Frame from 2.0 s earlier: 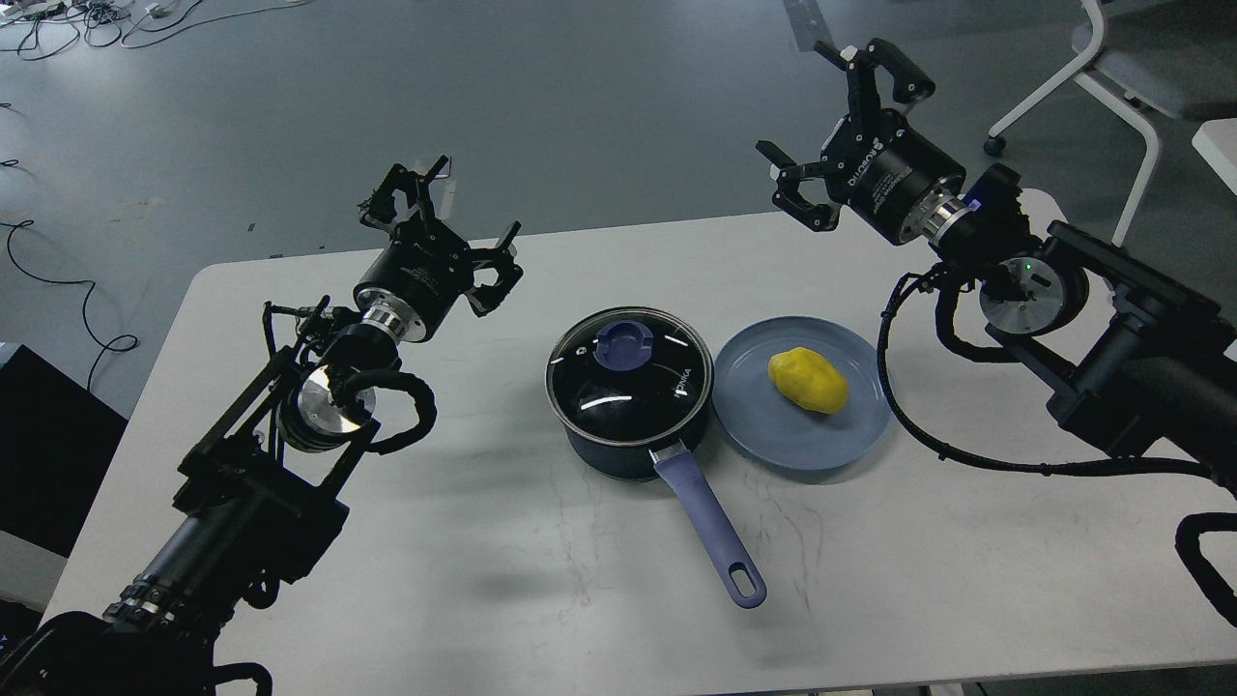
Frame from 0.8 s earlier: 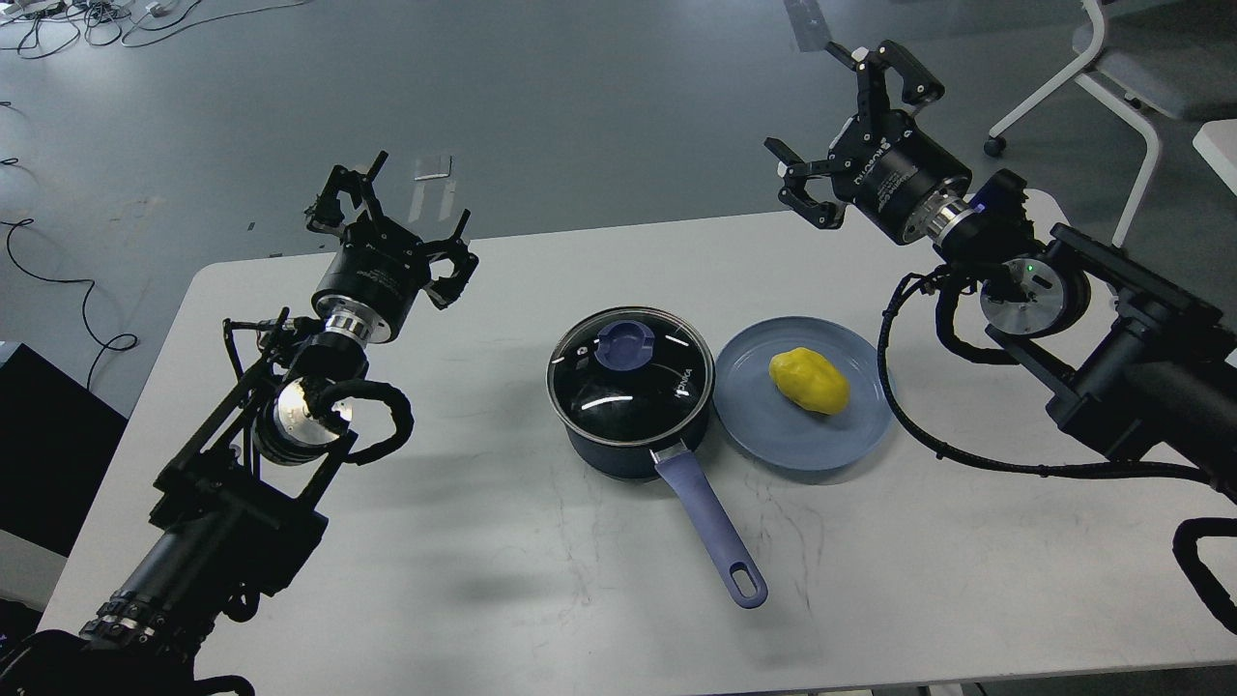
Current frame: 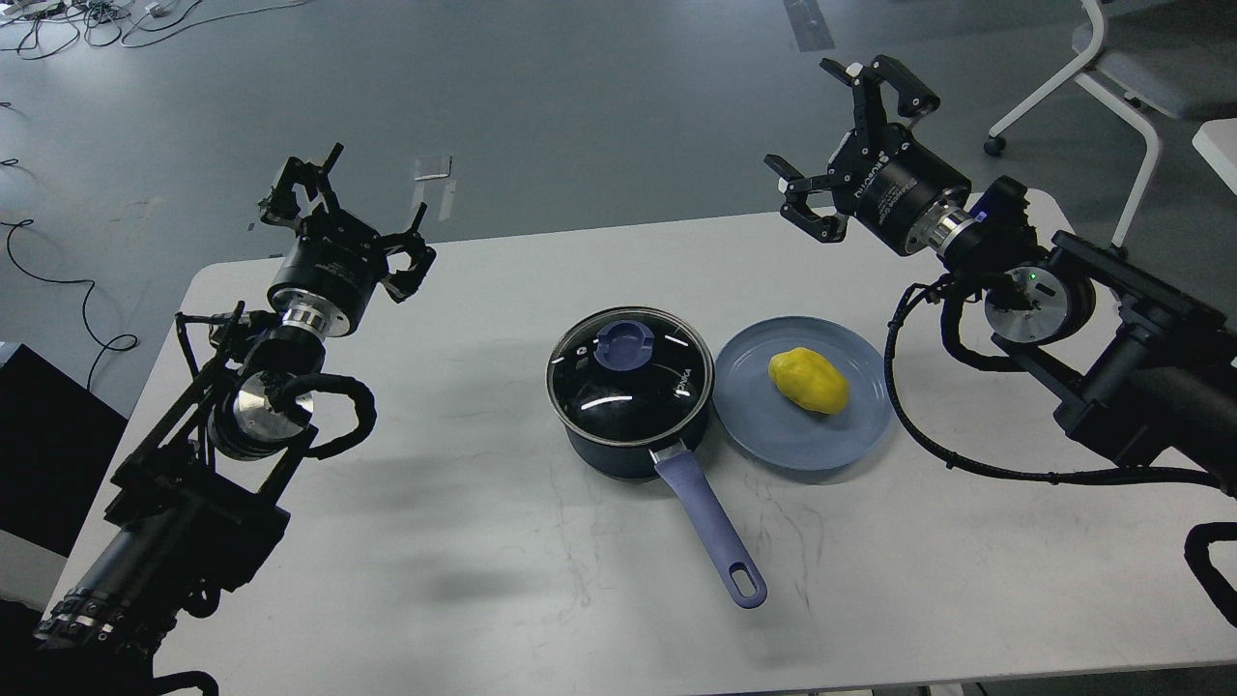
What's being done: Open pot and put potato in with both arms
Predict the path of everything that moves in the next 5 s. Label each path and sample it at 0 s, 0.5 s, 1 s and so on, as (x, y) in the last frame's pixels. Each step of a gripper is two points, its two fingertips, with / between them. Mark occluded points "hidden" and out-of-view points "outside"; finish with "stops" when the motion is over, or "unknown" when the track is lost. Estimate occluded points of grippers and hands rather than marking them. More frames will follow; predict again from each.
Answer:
glass lid with blue knob: (628, 375) (628, 375) (628, 375) (628, 375) (628, 375) (628, 375) (628, 375) (628, 375) (628, 375) (625, 365) (611, 340)
robot's left gripper: (326, 144)/(406, 195) (297, 27)/(337, 102) (568, 104)/(511, 95) (744, 331)/(698, 246) (716, 336)/(670, 265) (707, 367)/(661, 301) (686, 349)/(636, 292) (683, 373)/(636, 315) (662, 355)/(636, 326) (657, 343)/(639, 324) (653, 291)/(635, 270)
robot's right gripper: (829, 62)/(775, 149) (872, 67)/(815, 152) (929, 56)/(868, 141) (950, 69)/(890, 153) (960, 72)/(900, 156) (962, 80)/(902, 163) stops

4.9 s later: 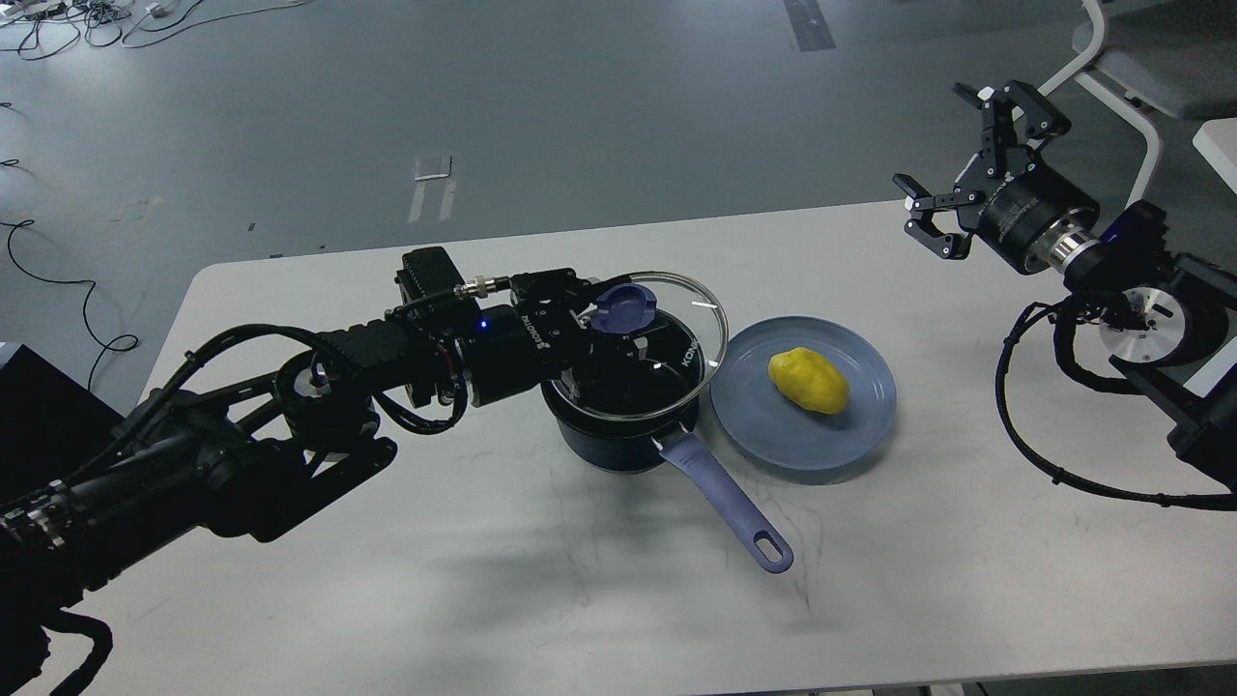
glass lid with blue knob: (640, 344) (480, 319) (469, 368) (459, 418) (463, 428) (472, 439) stops
robot's left gripper: (669, 321)/(652, 299) (496, 292)/(477, 274) (440, 369)/(419, 355) (479, 396)/(455, 378) (487, 405)/(460, 384) (501, 420)/(449, 380) (477, 268)/(421, 259) (422, 68)/(431, 144) (425, 86)/(443, 165) (427, 110)/(441, 187) (427, 130)/(439, 203)
robot's right gripper: (963, 86)/(904, 168) (961, 88)/(902, 170) (957, 92)/(900, 174) (962, 91)/(905, 173) (967, 94)/(909, 176) (971, 94)/(914, 176) (965, 86)/(909, 169) (863, 149)/(881, 210) (823, 327)/(875, 310) (810, 362)/(858, 334) (782, 378)/(821, 354)

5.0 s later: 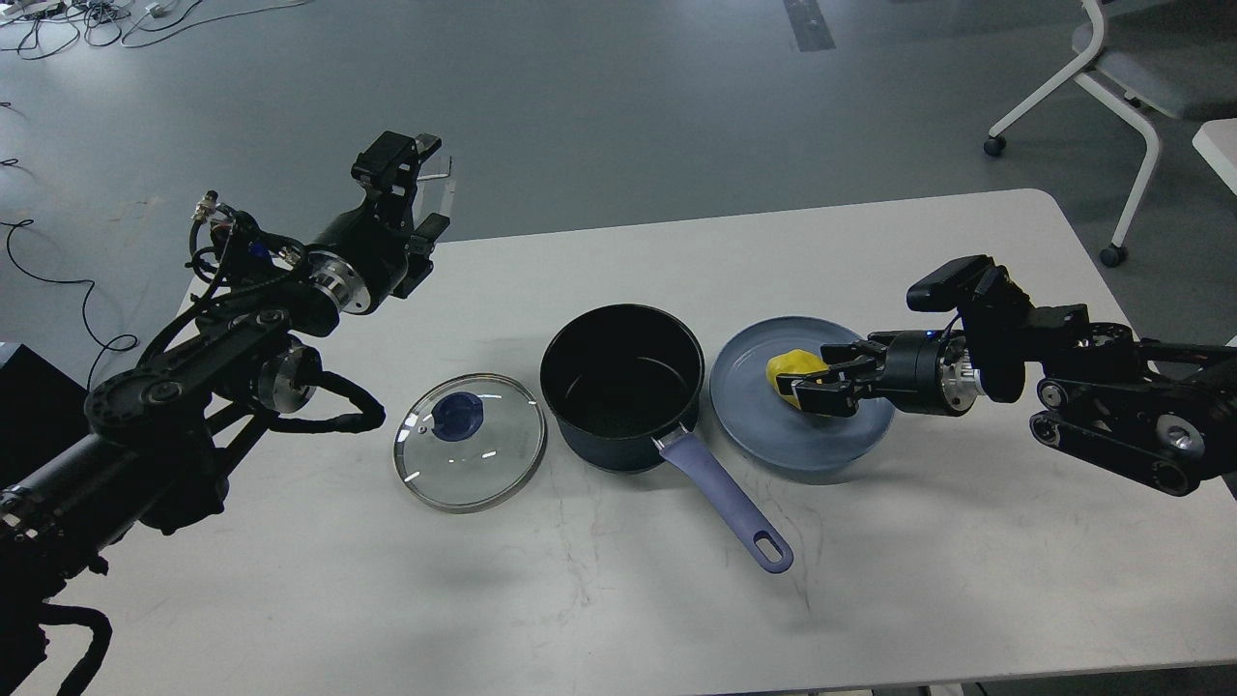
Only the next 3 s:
yellow potato: (804, 381) (797, 384) (768, 300) (652, 308) (627, 392) (614, 412) (609, 404)
robot's left gripper: (427, 130)/(439, 203) (424, 136)/(436, 209) (422, 138)/(434, 209) (420, 128)/(437, 202) (406, 133)/(438, 211) (383, 122)/(438, 192) (383, 151)/(445, 216)
robot's right gripper: (782, 379)/(821, 355) (794, 391)/(819, 374) (767, 328)/(786, 312) (650, 309)/(666, 287) (628, 369)/(666, 316) (658, 91)/(681, 152) (831, 74)/(780, 155)

